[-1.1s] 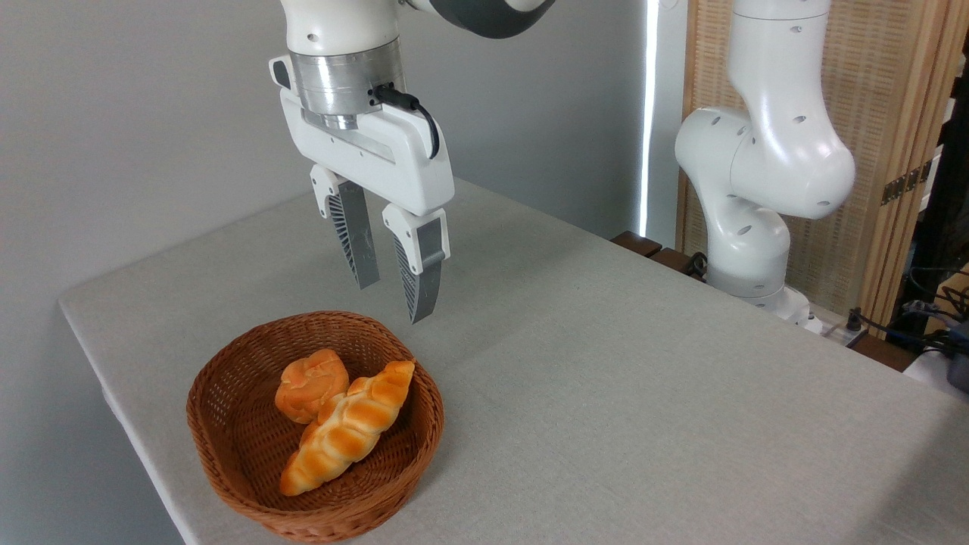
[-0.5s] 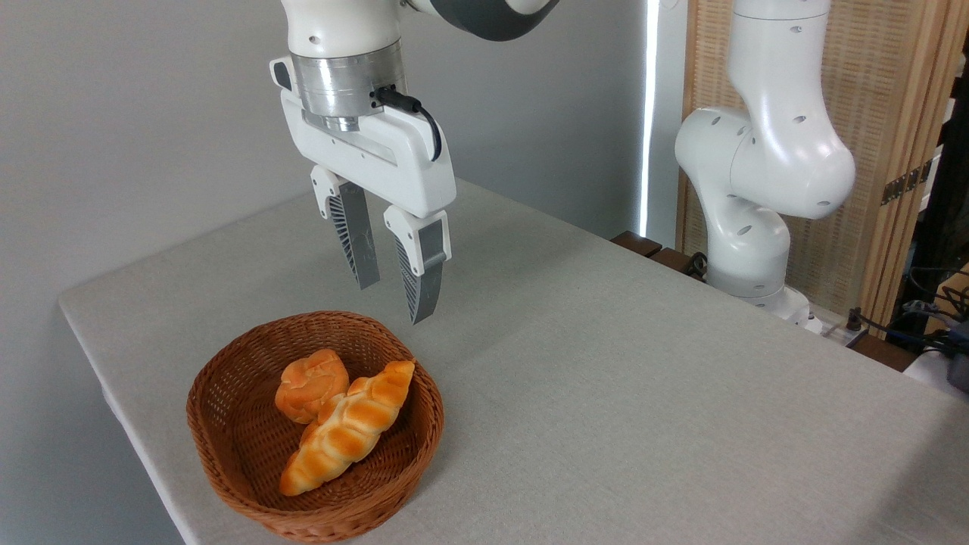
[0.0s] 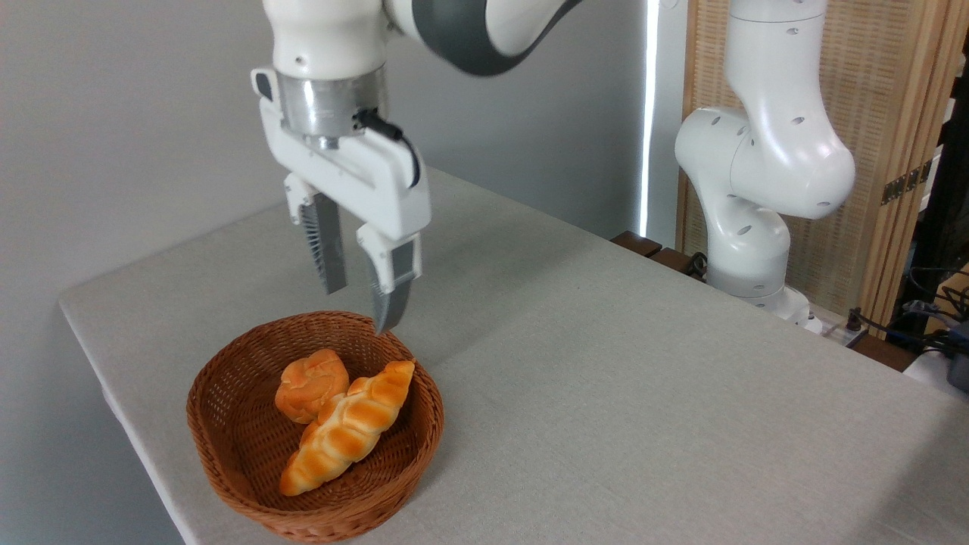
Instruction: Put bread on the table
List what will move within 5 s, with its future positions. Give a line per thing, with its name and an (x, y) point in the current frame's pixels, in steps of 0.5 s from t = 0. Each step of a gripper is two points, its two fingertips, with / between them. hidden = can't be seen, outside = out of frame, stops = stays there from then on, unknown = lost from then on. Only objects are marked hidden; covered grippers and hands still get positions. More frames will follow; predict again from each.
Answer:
small round bread roll: (312, 386) (312, 386) (312, 387) (312, 389) (317, 387) (319, 386) (318, 388) (318, 389) (307, 375) (325, 320) (386, 279)
robot gripper: (336, 289)/(385, 332) (288, 315)/(333, 359) (279, 331)/(321, 375) (286, 345)/(325, 389) (303, 365)/(341, 403) (306, 368)/(342, 405) (309, 373)/(339, 399) (310, 375)/(336, 397) (299, 358)/(324, 381) (315, 303)/(341, 326) (377, 266)/(400, 285)

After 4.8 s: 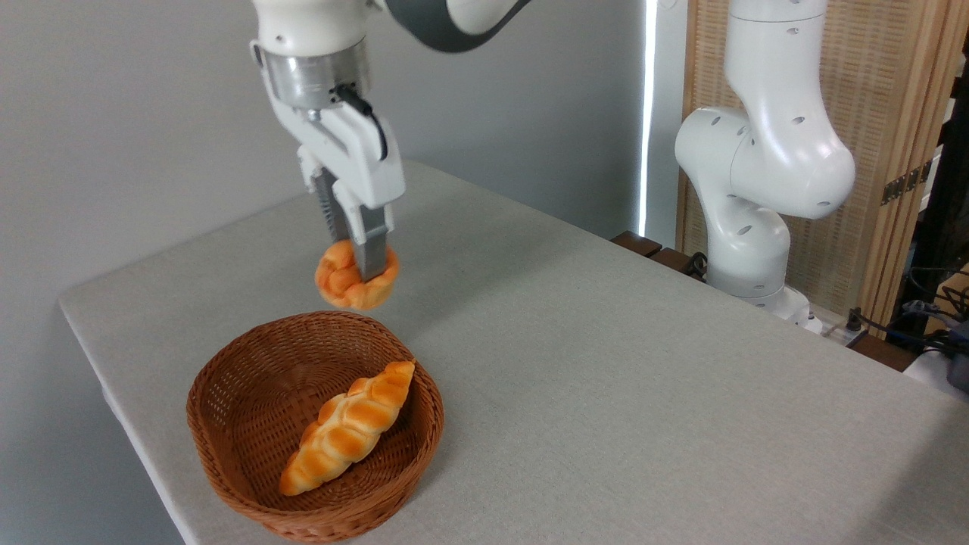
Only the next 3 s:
small round bread roll: (357, 274) (415, 285) (450, 317) (469, 337) stops
robot gripper: (347, 259)/(372, 279) (407, 273)/(428, 290) (441, 289)/(456, 306) (447, 295)/(460, 314) (397, 265)/(422, 293) (342, 241)/(381, 277) (332, 251)/(375, 286)

